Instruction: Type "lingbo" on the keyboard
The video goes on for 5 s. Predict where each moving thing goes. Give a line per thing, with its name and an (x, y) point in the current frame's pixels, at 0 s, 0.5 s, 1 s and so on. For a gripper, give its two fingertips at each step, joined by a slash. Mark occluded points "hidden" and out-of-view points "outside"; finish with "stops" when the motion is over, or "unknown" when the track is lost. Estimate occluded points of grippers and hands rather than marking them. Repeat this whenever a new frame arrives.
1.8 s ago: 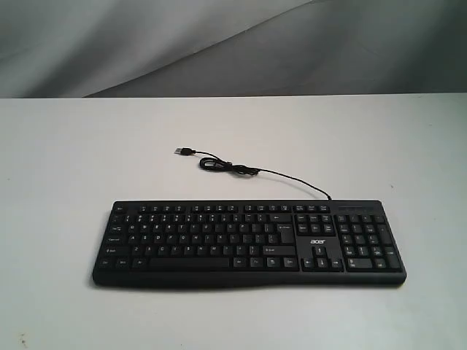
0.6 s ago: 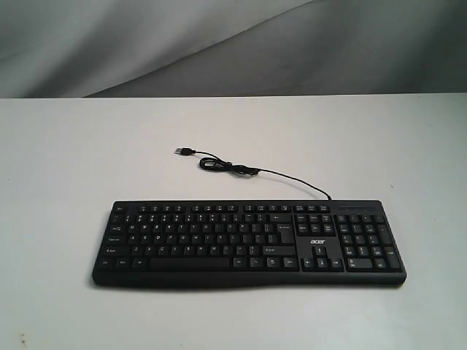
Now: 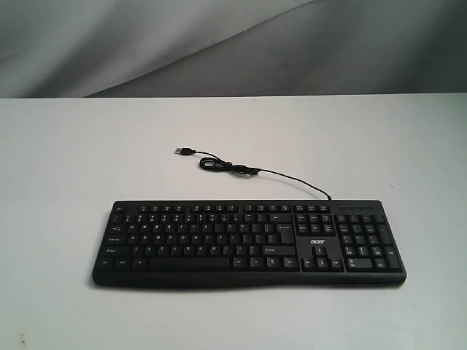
robot's right gripper: outside (384, 188)/(384, 188) (292, 190)/(292, 190) (218, 204)/(218, 204) (225, 225)/(225, 225) (224, 232)/(224, 232) (224, 233)/(224, 233) (225, 232)/(225, 232) (227, 239)/(227, 239) (218, 220)/(218, 220) (211, 220)/(211, 220)

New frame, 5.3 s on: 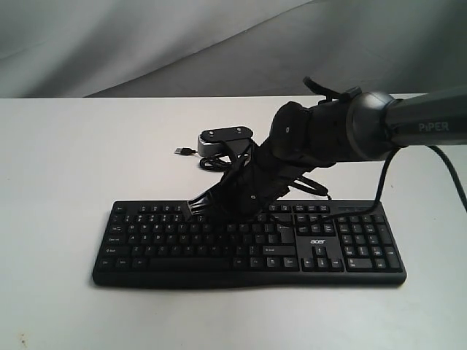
robot's right gripper: (213, 224)/(213, 224) (214, 227)/(214, 227) (212, 222)/(212, 222) (187, 225)/(187, 225) (191, 230)/(191, 230) (193, 239)/(193, 239) (191, 244)/(191, 244) (192, 247)/(192, 247) (191, 240)/(191, 240) (176, 233)/(176, 233) (173, 234)/(173, 234)

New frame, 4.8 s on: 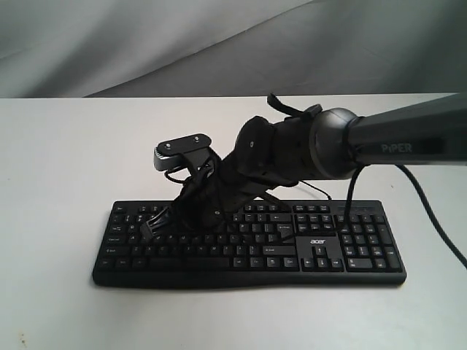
robot's right gripper: (173, 234)/(173, 234) (173, 231)/(173, 231) (175, 237)/(175, 237) (171, 227)/(171, 227) (180, 239)/(180, 239) (179, 243)/(179, 243) (181, 250)/(181, 250) (180, 244)/(180, 244) (206, 217)/(206, 217) (222, 222)/(222, 222) (228, 226)/(228, 226)

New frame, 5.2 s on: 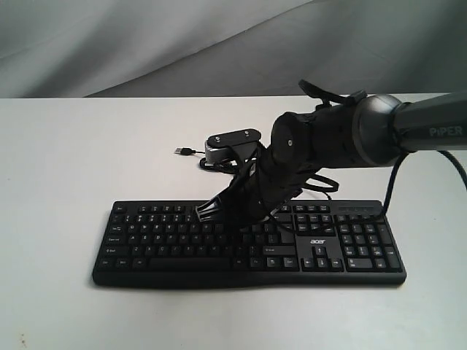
robot's right gripper: (227, 225)/(227, 225) (225, 216)/(225, 216) (242, 180)/(242, 180) (281, 122)/(281, 122) (383, 89)/(383, 89) outside outside outside outside stops

